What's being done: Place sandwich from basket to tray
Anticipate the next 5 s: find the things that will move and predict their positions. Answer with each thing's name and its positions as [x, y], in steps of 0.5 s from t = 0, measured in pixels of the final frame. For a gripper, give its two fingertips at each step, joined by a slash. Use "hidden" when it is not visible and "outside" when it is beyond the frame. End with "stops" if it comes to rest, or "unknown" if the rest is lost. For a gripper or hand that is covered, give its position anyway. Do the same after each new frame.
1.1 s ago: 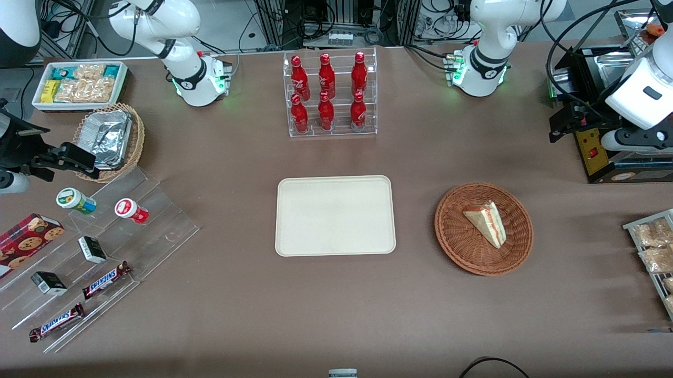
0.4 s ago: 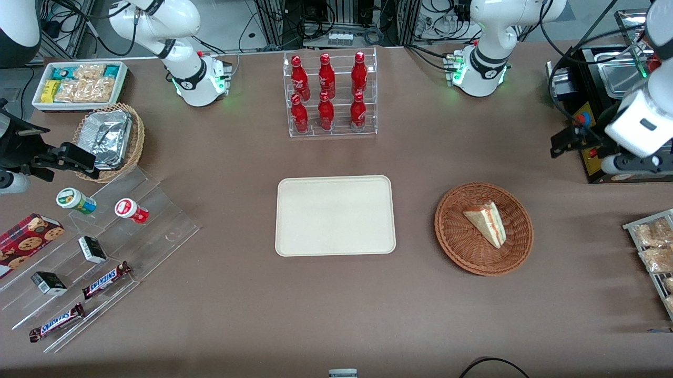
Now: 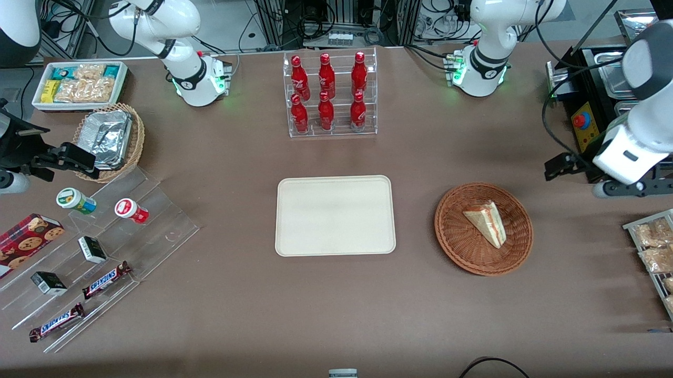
triangular sandwich: [487, 223] [487, 223] [487, 223] [487, 223] [487, 223] [487, 223] [482, 222] [469, 219] [450, 217] [409, 215] [379, 216]
gripper: [548, 177]/[586, 175] [519, 205]/[551, 193] [492, 219]/[520, 206] [485, 216]/[511, 203] [481, 220]/[504, 207] [476, 222]/[490, 213] [482, 219]/[489, 215] [489, 208]/[494, 206] [445, 200]/[450, 200] [408, 199]/[413, 200] [378, 202]/[383, 203]

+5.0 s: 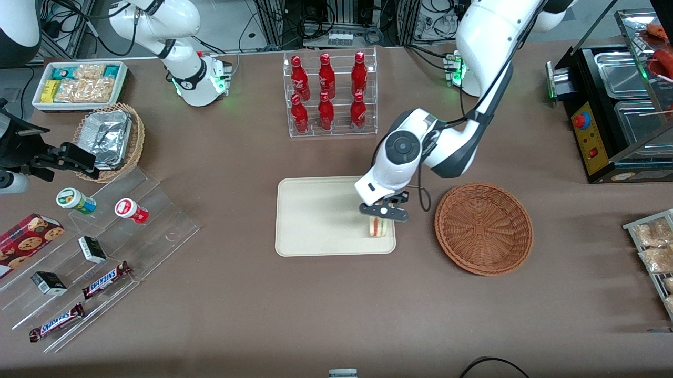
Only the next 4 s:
triangular sandwich: [379, 216] [365, 220] [361, 222] stops
gripper: [378, 202]/[383, 203] [364, 210]/[369, 211] [361, 212]/[366, 213] [353, 210]/[374, 213] [351, 213]/[379, 216] [356, 217]/[386, 219] [378, 223]/[413, 224] [457, 235]/[495, 229] [513, 220]/[554, 215]

